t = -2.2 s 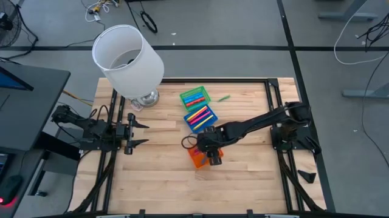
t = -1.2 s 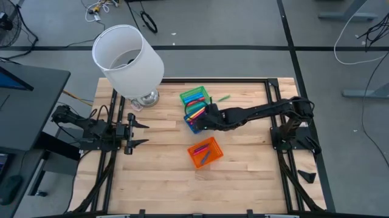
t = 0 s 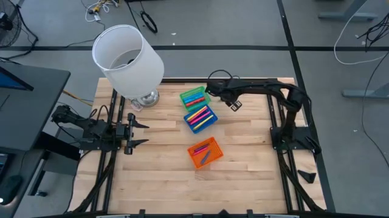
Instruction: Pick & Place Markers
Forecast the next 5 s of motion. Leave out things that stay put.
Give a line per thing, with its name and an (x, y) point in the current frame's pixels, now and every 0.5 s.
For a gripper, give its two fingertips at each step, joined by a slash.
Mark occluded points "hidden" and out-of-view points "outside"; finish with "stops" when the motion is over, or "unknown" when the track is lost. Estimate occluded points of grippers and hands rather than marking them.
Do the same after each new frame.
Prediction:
right gripper: (218, 95)/(225, 101) (218, 93)/(226, 100) (219, 94)/(226, 101) (222, 96)/(225, 99) (223, 95)/(226, 97) (222, 94)/(223, 95) (215, 97)/(214, 99) (209, 107)/(210, 109) (204, 127)/(205, 130) (207, 153)/(208, 155) (204, 152)/(205, 154)

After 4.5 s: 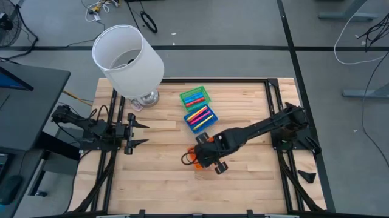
right gripper: (207, 153)/(208, 155) (204, 152)/(205, 154) (202, 151)/(204, 154) (202, 151)/(203, 154) (201, 151)/(204, 154) (202, 144)/(205, 151) (198, 123)/(199, 133) (206, 107)/(206, 117) (224, 97)/(222, 105) (235, 103)/(233, 110) (240, 104)/(238, 111)

